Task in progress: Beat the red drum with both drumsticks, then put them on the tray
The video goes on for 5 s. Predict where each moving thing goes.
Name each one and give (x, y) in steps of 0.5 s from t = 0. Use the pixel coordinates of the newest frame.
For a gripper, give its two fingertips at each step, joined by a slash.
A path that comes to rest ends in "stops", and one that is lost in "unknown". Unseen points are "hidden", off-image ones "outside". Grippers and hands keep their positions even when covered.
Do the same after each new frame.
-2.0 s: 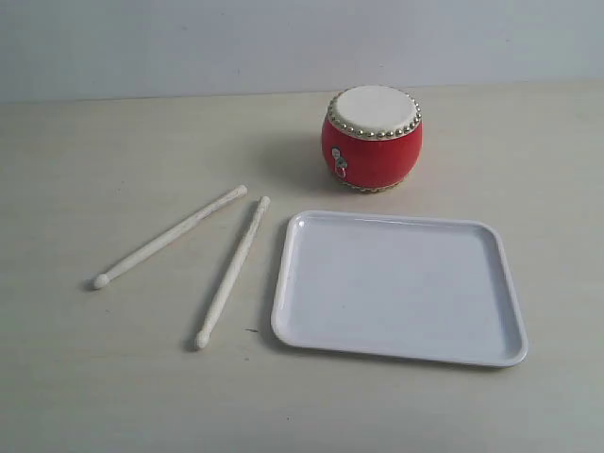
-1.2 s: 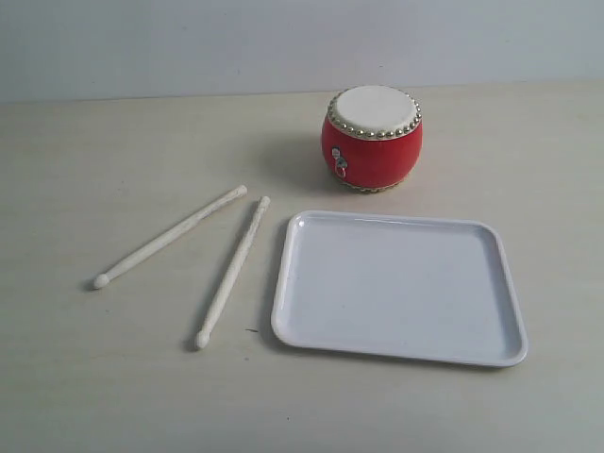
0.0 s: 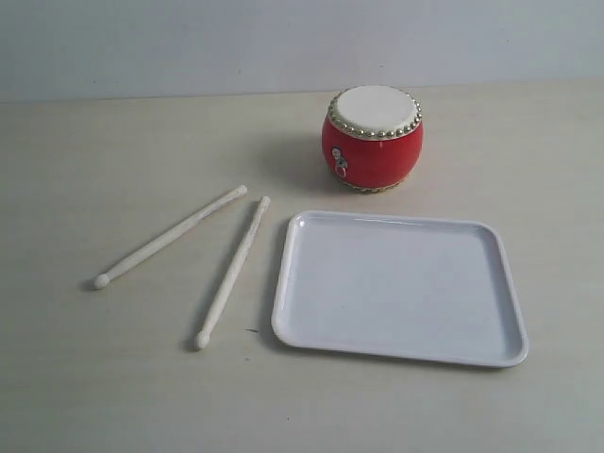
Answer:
white wooden drumstick: (171, 237) (171, 237) (171, 237) (171, 237) (171, 237) (171, 237) (171, 237) (171, 237) (171, 237) (171, 237) (159, 174)
robot's right gripper: outside (369, 115)/(369, 115) (245, 207)/(245, 207) (198, 197)/(198, 196) (207, 223)/(192, 197) (209, 226)/(194, 202) (207, 224)/(192, 200) (206, 223)/(192, 199) (210, 227)/(195, 203) (210, 227)/(196, 204) (206, 220)/(200, 209)

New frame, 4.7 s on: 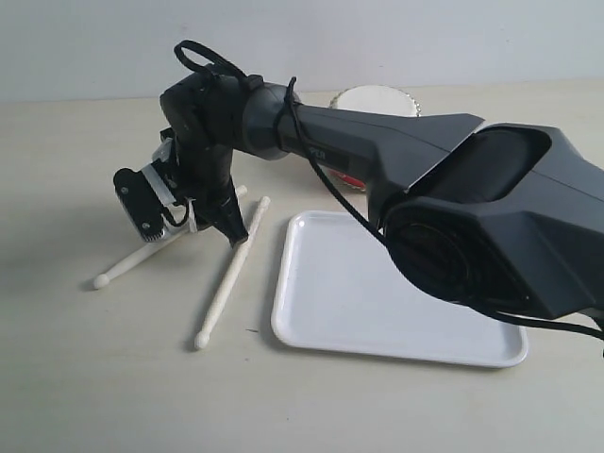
white wooden drumstick: (171, 237) (150, 133) (156, 48) (263, 45) (290, 49) (169, 82) (107, 101) (101, 93) (89, 97) (81, 103) (61, 115)
robot's left gripper: outside outside outside outside outside outside (79, 153)/(101, 180) (96, 179)/(117, 218) (100, 186)/(120, 229) (104, 195)/(124, 239) (108, 203)/(124, 242)
robot's right gripper: (210, 226)/(195, 203) (208, 218)/(201, 208) (189, 59)/(195, 45) (291, 84)/(298, 74) (301, 103)/(306, 91) (170, 164)/(174, 150) (131, 180)/(138, 164) (102, 156)/(111, 146) (94, 159)/(102, 148) (77, 181)/(85, 168) (43, 216)/(51, 200)

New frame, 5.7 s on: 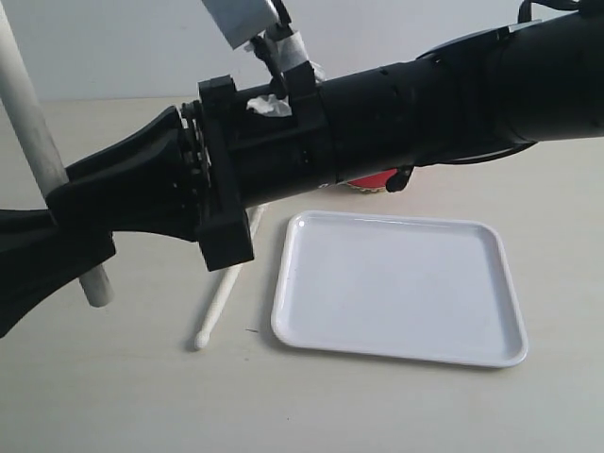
white wooden drumstick: (32, 132) (15, 163) (5, 182) stops
white wooden drumstick: (233, 273) (233, 273) (233, 273) (233, 273) (233, 273) (233, 273) (233, 273) (233, 273) (233, 273) (233, 273) (222, 268)
robot's left gripper: (116, 221)/(121, 234) (88, 204)/(99, 210) (32, 202)/(47, 202) (33, 203)/(48, 204) (34, 204)/(48, 205) (34, 205)/(49, 205) (34, 205)/(49, 205) (34, 205)/(49, 205) (35, 206)/(50, 206) (37, 208)/(51, 209) (39, 211)/(53, 212)
robot's right gripper: (44, 213)/(57, 189) (148, 180)/(184, 123) (228, 118)/(244, 73) (286, 209)/(258, 177) (260, 224)/(229, 200) (271, 234)/(241, 217) (265, 237)/(234, 222) (264, 241)/(237, 228) (262, 240)/(238, 228) (260, 239)/(236, 227) (254, 238)/(243, 232)

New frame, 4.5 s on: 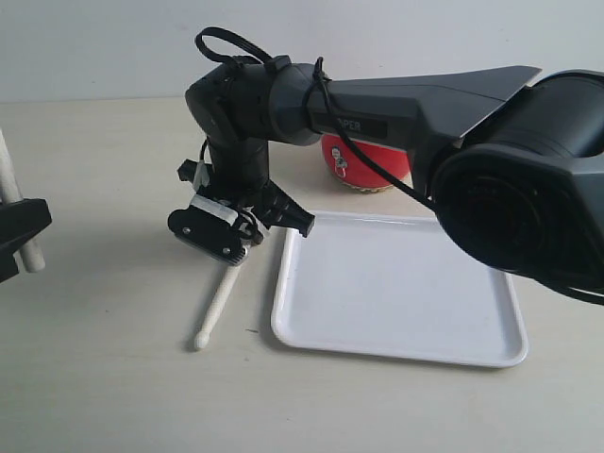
white wooden drumstick: (8, 183) (9, 184) (9, 184) (6, 125) (14, 47) (66, 158) (201, 147) (276, 130) (298, 142) (302, 131) (303, 104)
white wooden drumstick: (233, 273) (222, 268) (189, 221) (250, 86) (442, 10) (448, 24) (446, 78) (458, 115) (469, 93) (456, 103) (446, 109)
robot's left gripper: (37, 208)/(51, 209) (39, 211)/(53, 212) (39, 211)/(54, 212) (35, 139)/(50, 141) outside/(7, 51) (50, 222)/(67, 225) (160, 201)/(174, 209) (248, 181)/(260, 189) (263, 184)/(275, 191) (263, 135)/(275, 142) (267, 199)/(278, 206)
robot's right gripper: (260, 239)/(236, 227) (254, 238)/(243, 232) (246, 205)/(236, 196) (280, 90)/(282, 75) (454, 37)/(467, 29) (458, 40)/(471, 31) (463, 127)/(475, 120) (475, 174)/(487, 168) (481, 133)/(495, 126) (457, 212)/(470, 207) (478, 88)/(493, 82)

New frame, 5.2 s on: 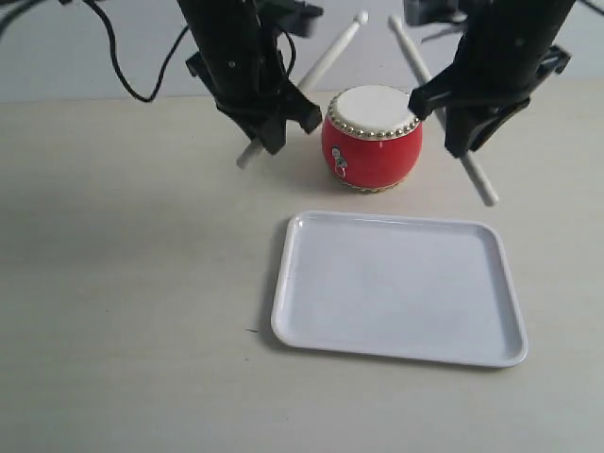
white wooden drumstick: (302, 90) (300, 127) (302, 136) (305, 99) (307, 135) (311, 118) (304, 58) (306, 66) (296, 70) (235, 57) (189, 44)
white wooden drumstick: (444, 110) (459, 97) (455, 102) (430, 143) (444, 93) (444, 104) (423, 189) (443, 123) (454, 82) (430, 145) (413, 198)
robot's left gripper: (268, 147)/(280, 153) (268, 128)/(281, 134) (270, 218)/(281, 225) (270, 120)/(283, 127) (274, 220)/(285, 227) (280, 164)/(292, 171) (278, 132)/(291, 139) (273, 233)/(283, 240) (272, 121)/(284, 128) (183, 131)/(195, 137) (199, 88)/(210, 95)
robot's right gripper: (453, 151)/(466, 146) (446, 194)/(459, 189) (467, 102)/(481, 97) (429, 233)/(442, 229) (456, 111)/(470, 106) (437, 148)/(451, 144) (428, 228)/(440, 224) (452, 101)/(467, 96) (458, 118)/(471, 112) (461, 183)/(468, 173) (440, 241)/(442, 230)

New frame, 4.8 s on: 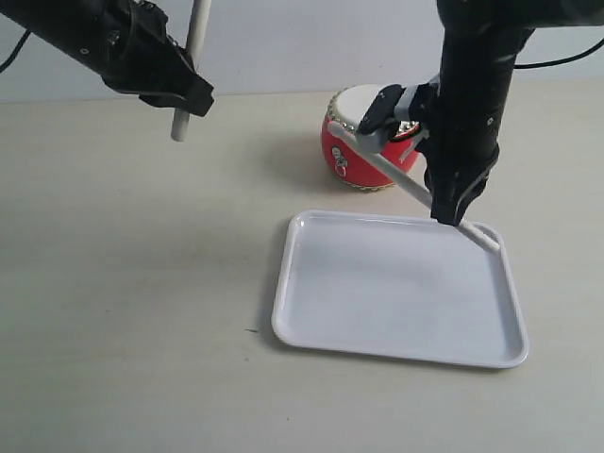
white wooden drumstick: (194, 49) (179, 32) (177, 28) (177, 26) (176, 22) (160, 15) (144, 7) (134, 7) (169, 4) (193, 13) (196, 14)
white wooden drumstick: (414, 188) (411, 219) (396, 215) (398, 220) (397, 243) stops
robot's left gripper: (201, 104)/(212, 110) (191, 82)/(203, 89) (192, 82)/(204, 88) (192, 81)/(204, 88) (193, 76)/(205, 83) (190, 71)/(201, 76) (180, 48)/(183, 51) (181, 52)/(183, 58) (218, 46)/(219, 53) (243, 54)/(244, 61) (243, 55)/(244, 63)
robot's right gripper: (449, 225)/(452, 214) (453, 254)/(454, 242) (434, 242)/(435, 231) (436, 244)/(438, 233) (437, 262)/(439, 242) (418, 248)/(427, 218) (260, 149)/(275, 123) (164, 2)/outside outside outside outside

